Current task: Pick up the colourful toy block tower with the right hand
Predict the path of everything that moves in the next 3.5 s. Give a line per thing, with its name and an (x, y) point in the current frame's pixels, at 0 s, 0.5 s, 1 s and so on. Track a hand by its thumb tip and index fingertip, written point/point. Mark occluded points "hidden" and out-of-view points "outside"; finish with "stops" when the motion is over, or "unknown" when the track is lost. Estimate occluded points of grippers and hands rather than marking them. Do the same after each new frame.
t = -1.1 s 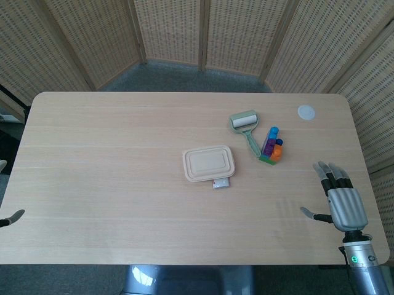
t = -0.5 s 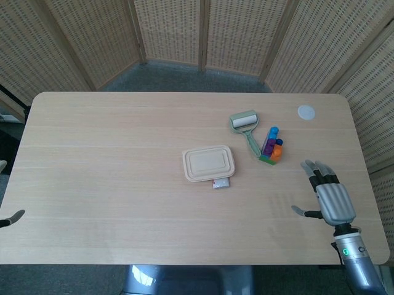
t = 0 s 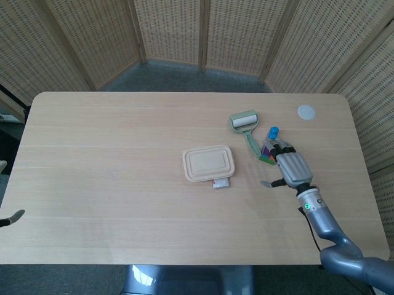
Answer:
colourful toy block tower: (271, 146) (271, 146) (271, 146) (271, 147) (270, 147) (272, 140) (278, 123) (282, 108)
left robot hand: (23, 211)/(6, 162) (22, 210)/(4, 162) (23, 210)/(5, 162) (25, 212)/(8, 163) (27, 212)/(10, 164) (28, 213)/(12, 164) stops
right robot hand: (261, 182)/(264, 141) (256, 164)/(261, 127) (266, 162)/(269, 126) (271, 164)/(273, 131) (272, 162)/(277, 139) (274, 157)/(281, 136) (281, 143)/(289, 120) (285, 131)/(294, 105)

